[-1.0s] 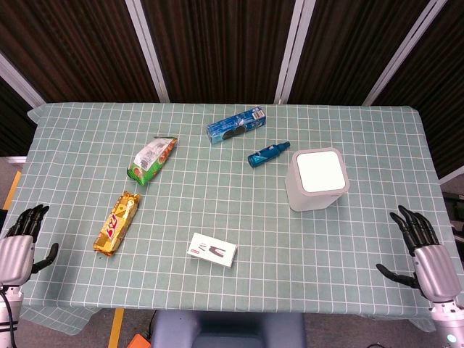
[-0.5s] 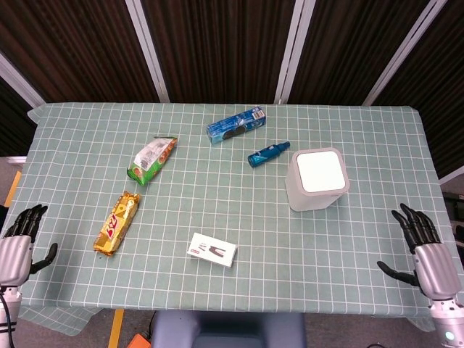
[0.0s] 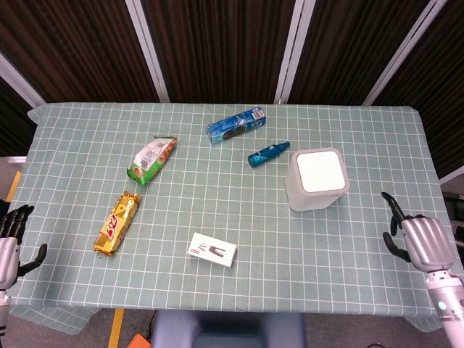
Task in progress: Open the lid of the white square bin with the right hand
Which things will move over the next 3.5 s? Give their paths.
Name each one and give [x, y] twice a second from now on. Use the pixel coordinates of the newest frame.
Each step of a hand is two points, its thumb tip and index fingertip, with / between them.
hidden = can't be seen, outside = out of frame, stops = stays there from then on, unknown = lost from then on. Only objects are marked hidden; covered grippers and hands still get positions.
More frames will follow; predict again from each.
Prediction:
white square bin lid: [320, 171] [320, 171] [320, 171] [320, 172] [322, 169] [320, 153] [320, 149] [320, 149]
left robot hand: [44, 245]/[33, 207] [48, 247]/[38, 210] [49, 248]/[39, 210] [49, 248]/[39, 210] [49, 248]/[40, 210] [51, 248]/[42, 211] [52, 249]/[45, 211] [56, 249]/[51, 212]
right robot hand: [385, 234]/[383, 194] [345, 217]/[337, 180] [330, 213]/[322, 178] [326, 215]/[319, 178] [331, 212]/[325, 173] [350, 199]/[351, 159] [375, 233]/[392, 184] [378, 253]/[395, 203]

